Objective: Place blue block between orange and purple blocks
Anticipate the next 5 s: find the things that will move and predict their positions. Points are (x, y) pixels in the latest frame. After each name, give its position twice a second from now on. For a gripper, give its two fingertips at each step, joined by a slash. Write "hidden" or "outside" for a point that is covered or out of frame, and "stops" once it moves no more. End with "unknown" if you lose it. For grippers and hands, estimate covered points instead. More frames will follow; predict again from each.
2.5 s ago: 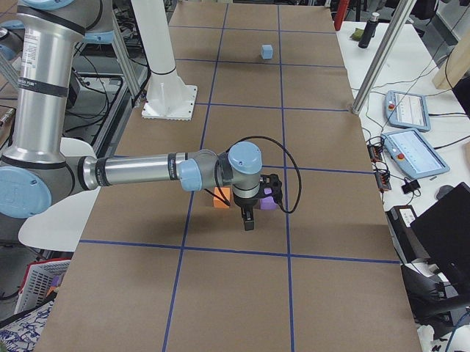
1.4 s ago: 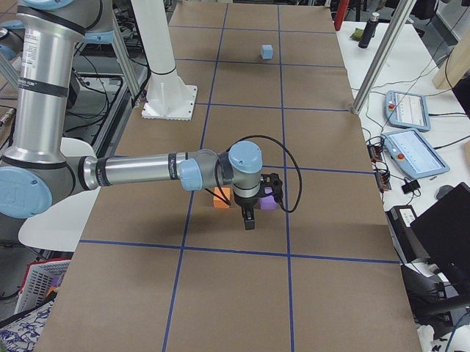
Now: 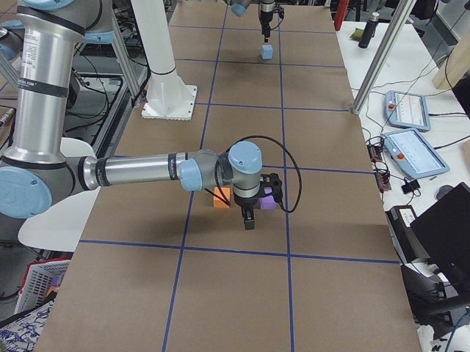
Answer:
light blue block: (267, 52) (267, 52) (269, 53) (271, 54) (271, 59) (261, 81) (256, 91) (252, 99) (250, 103) hidden hidden
robot's left gripper: (260, 37)/(263, 44) (263, 46)/(265, 54) (264, 50)/(265, 58) (265, 53)/(265, 57) (271, 59)/(271, 64) (261, 82)/(260, 88) (250, 98)/(250, 104) (249, 102)/(248, 108) (254, 93)/(254, 103) (261, 59)/(258, 69) (271, 19)/(265, 27)
robot's right gripper: (245, 202)/(249, 226) (245, 202)/(249, 225) (245, 202)/(249, 225) (245, 201)/(249, 225) (245, 200)/(249, 224) (246, 199)/(250, 222) (246, 199)/(250, 222) (246, 199)/(250, 222) (246, 197)/(250, 220) (253, 173)/(254, 195) (260, 136)/(259, 155)

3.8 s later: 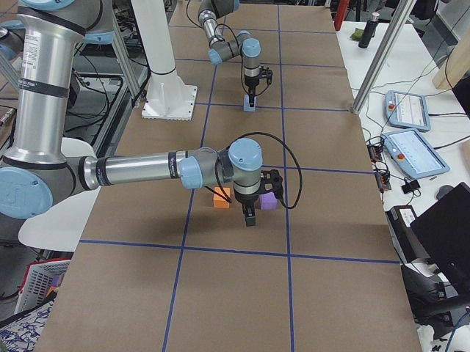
light blue block: (250, 103) hidden hidden hidden hidden (250, 103) (250, 103) (250, 103) (253, 109) (258, 116) (262, 122)
robot's left gripper: (251, 97)/(250, 108) (259, 74)/(257, 84) (267, 33)/(262, 42) (272, 2)/(266, 9) outside outside outside outside stops
robot's right gripper: (245, 199)/(250, 222) (249, 185)/(252, 208) (258, 149)/(258, 169) (258, 115)/(256, 133) (248, 94)/(246, 108) (249, 90)/(248, 101) (250, 93)/(249, 104) (250, 98)/(249, 109) (249, 100)/(249, 109) (253, 102)/(252, 109) (260, 117)/(261, 125)

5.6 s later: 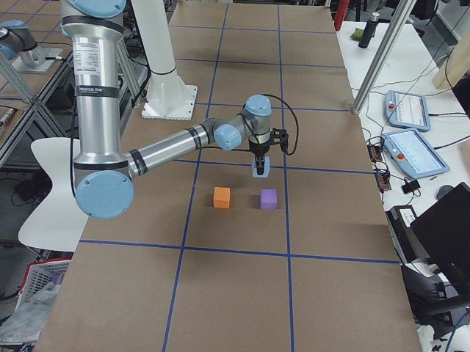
light blue block: (261, 167) (253, 191) (250, 194) (248, 196) (246, 197) hidden hidden hidden hidden hidden hidden
robot's right gripper: (260, 162)/(260, 174) (252, 185)/(252, 198) (249, 192)/(248, 204) (244, 188)/(245, 205) (249, 187)/(253, 207) (247, 198)/(253, 221) (239, 207)/(244, 231) stops

